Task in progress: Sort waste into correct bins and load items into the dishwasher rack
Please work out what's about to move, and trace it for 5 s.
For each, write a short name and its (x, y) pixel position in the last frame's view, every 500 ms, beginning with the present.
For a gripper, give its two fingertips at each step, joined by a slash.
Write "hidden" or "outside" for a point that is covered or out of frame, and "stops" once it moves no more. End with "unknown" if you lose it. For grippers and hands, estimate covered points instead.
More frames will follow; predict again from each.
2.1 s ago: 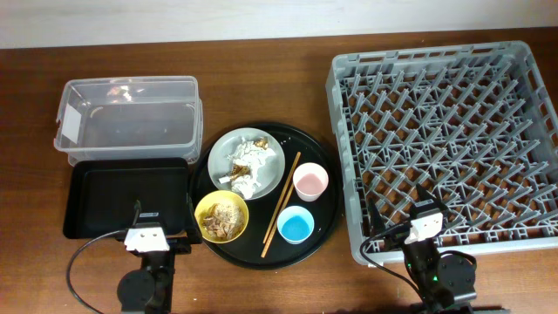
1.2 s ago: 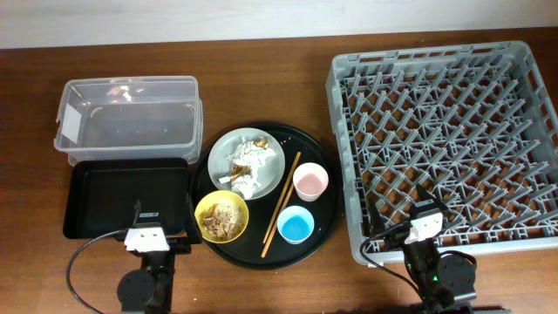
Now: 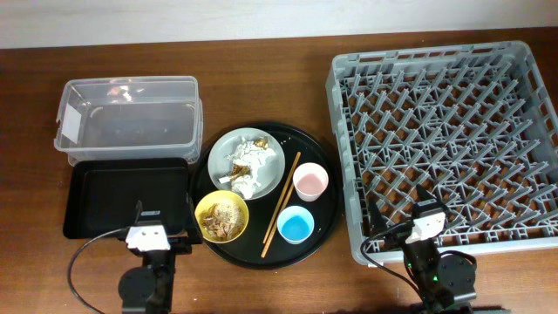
crumpled white napkin: (248, 166) (248, 166) (248, 166) (248, 166) (248, 163) (226, 151) (192, 140) (164, 131) (160, 129) (151, 129) (151, 129)
gold foil wrapper: (246, 160) (246, 160) (246, 160) (246, 160) (246, 160) (246, 160) (247, 158) (233, 151) (159, 124) (167, 117) (167, 117)
robot's left gripper: (142, 202)/(189, 199) (145, 205)/(192, 203) (163, 185)/(207, 185) (233, 160)/(257, 167) (247, 169)/(247, 169) (145, 104)/(157, 103) (227, 148)/(258, 155) (243, 159)/(243, 159) (135, 111)/(155, 102) (211, 179)/(236, 178) (248, 217)/(260, 218)

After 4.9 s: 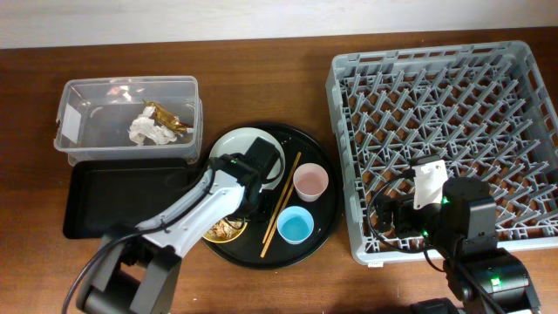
yellow bowl: (221, 216) (221, 217) (204, 196) (156, 181) (154, 171) (160, 167) (208, 157) (240, 159) (250, 160) stops
rice and food scraps: (221, 221) (221, 222) (204, 202) (155, 195) (156, 207) (156, 206) (157, 203) (157, 200) hidden hidden hidden
blue cup: (296, 224) (296, 224) (296, 224) (296, 224) (296, 224) (296, 224) (296, 224) (296, 224) (288, 201) (275, 164) (287, 160)
robot's left gripper: (246, 215)/(263, 216) (248, 223)/(249, 223) (228, 191)/(228, 191) (167, 172)/(167, 172) (149, 161)/(149, 161) (146, 159)/(146, 159) (224, 158)/(224, 158) (259, 160)/(273, 167) (273, 203)/(291, 212) (262, 182)/(262, 182) (307, 163)/(307, 163)
robot's right gripper: (373, 194)/(418, 183) (373, 194)/(418, 183) (373, 194)/(418, 183) (373, 194)/(418, 183) (373, 195)/(418, 184) (373, 195)/(418, 184) (373, 196)/(418, 184) (373, 196)/(417, 185) (373, 196)/(417, 185) (377, 191)/(422, 185) (313, 191)/(324, 170)

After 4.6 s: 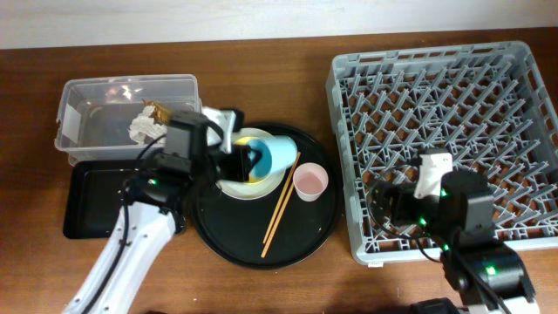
blue cup: (272, 156) (291, 161) (310, 166) (352, 164) (419, 162) (424, 180) stops
pink cup: (310, 181) (310, 181) (310, 181) (310, 181) (310, 181) (310, 181) (308, 182) (306, 180) (309, 175) (312, 170) (362, 152)
robot's left gripper: (261, 156)/(261, 156) (315, 171)/(315, 171) (315, 173)/(315, 173) (215, 172)/(224, 171) (194, 186)/(205, 184) (193, 185)/(206, 182) (280, 164)/(299, 170) (292, 177)/(292, 177) (311, 160)/(311, 160) (310, 168)/(311, 169) (237, 167)/(259, 170)
robot's right gripper: (373, 182)/(417, 179) (313, 192)/(319, 167) (314, 187)/(317, 168) (346, 176)/(366, 171) (429, 172)/(456, 178) (405, 178)/(446, 187) (410, 164)/(454, 175) (408, 164)/(452, 174) (324, 183)/(336, 160) (316, 184)/(319, 168) (390, 147)/(413, 143)

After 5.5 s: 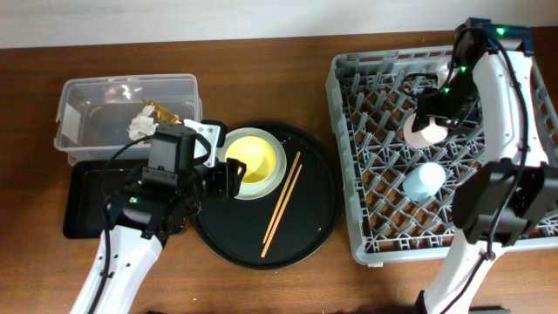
yellow bowl: (250, 160) (250, 160) (250, 160) (294, 118) (337, 76) (458, 24) (439, 65) (432, 76) (414, 85) hidden (400, 104)
pink cup: (425, 130) (412, 133) (412, 133) (412, 133) (412, 133) (412, 133) (412, 133) (412, 133) hidden (413, 139) (413, 139)
robot's left gripper: (219, 164)/(244, 167) (186, 188)/(220, 185) (148, 201)/(191, 186) (148, 202)/(191, 187) (148, 202)/(191, 187) (148, 201)/(191, 186) (148, 201)/(191, 186) (148, 201)/(191, 186) (148, 200)/(191, 185) (146, 205)/(189, 190) (146, 206)/(189, 191)
robot's right gripper: (416, 130)/(440, 134) (393, 126)/(429, 132) (264, 151)/(292, 137) (269, 164)/(278, 161) (326, 108)/(326, 108) (472, 52)/(472, 52) (446, 79)/(446, 79) (447, 80)/(447, 80) (408, 95)/(420, 96) (343, 148)/(367, 150) (279, 208)/(306, 203)

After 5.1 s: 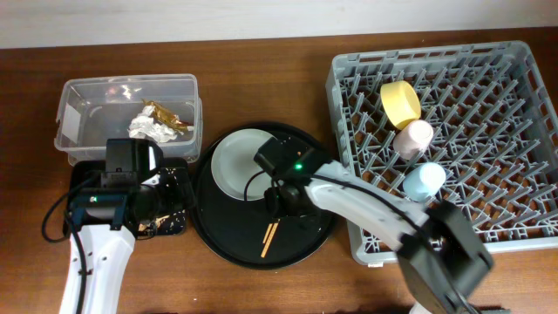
wooden chopstick: (282, 211) (297, 213) (328, 193) (364, 167) hidden hidden (361, 174) stops
wooden chopstick: (282, 198) (278, 198) (278, 201) (278, 201) (278, 201) (282, 202) (335, 170) (362, 164) (359, 169) stops
grey plate: (249, 165) (246, 170) (244, 175) (244, 175) (244, 175) (243, 176) (242, 176) (242, 176) (242, 177) (261, 171) (318, 141)
robot's right gripper: (274, 215)/(300, 212) (294, 218)/(299, 218) (333, 172)/(333, 172) (361, 170)/(369, 169) (282, 195)/(300, 189) (282, 212)/(287, 211) (324, 178)/(324, 178) (363, 166)/(376, 164) (282, 169)/(302, 163) (287, 189)/(287, 189) (393, 116)/(393, 116)

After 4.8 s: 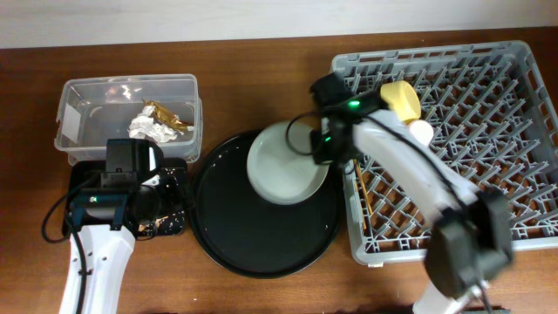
grey plate: (288, 163) (364, 109) stops
robot's left gripper: (146, 207)/(189, 192) (146, 207)/(189, 192) (146, 206)/(189, 191) (159, 225)/(203, 216) (154, 216)/(203, 216) (154, 216)/(202, 216) (154, 216)/(202, 216) (154, 216)/(202, 216) (155, 213)/(201, 213) (162, 197)/(209, 204) (162, 197)/(209, 204)
robot's right gripper: (328, 156)/(328, 156) (417, 111)/(417, 111) (359, 137)/(387, 137) (393, 163)/(431, 164) (398, 203)/(447, 200) (395, 204)/(444, 196) (392, 189)/(438, 188) stops

